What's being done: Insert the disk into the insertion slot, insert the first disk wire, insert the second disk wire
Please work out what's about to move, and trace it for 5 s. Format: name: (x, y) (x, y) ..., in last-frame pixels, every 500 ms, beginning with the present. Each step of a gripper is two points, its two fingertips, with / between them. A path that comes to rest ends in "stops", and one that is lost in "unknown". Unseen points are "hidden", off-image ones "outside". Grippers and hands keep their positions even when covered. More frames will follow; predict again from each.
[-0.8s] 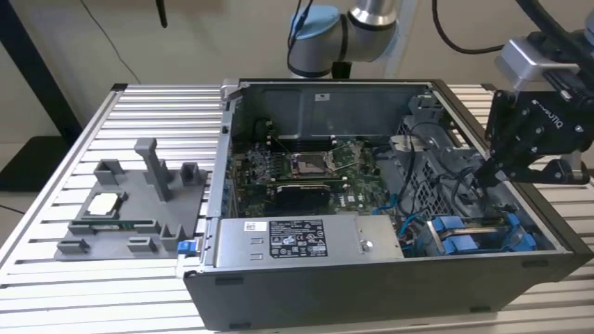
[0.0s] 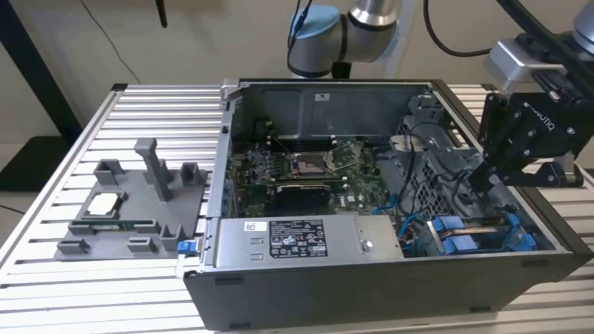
gripper: (477, 183)/(480, 187) (477, 183)/(480, 187) (478, 187)/(481, 191) (477, 191)/(479, 195) (477, 195)/(479, 199) (479, 200)/(481, 204) (480, 204)/(483, 208) (481, 207)/(484, 211) stops

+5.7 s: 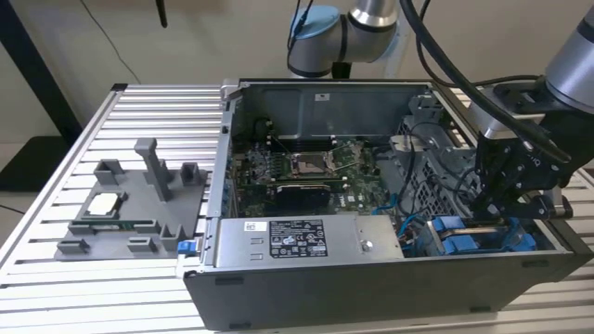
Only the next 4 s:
gripper: (479, 211)/(481, 215) (480, 211)/(482, 215) (479, 212)/(481, 216) (477, 214)/(480, 219) (479, 208)/(484, 217) (485, 199)/(491, 208) (490, 193)/(496, 202) (495, 186)/(501, 195) (500, 179)/(507, 188)

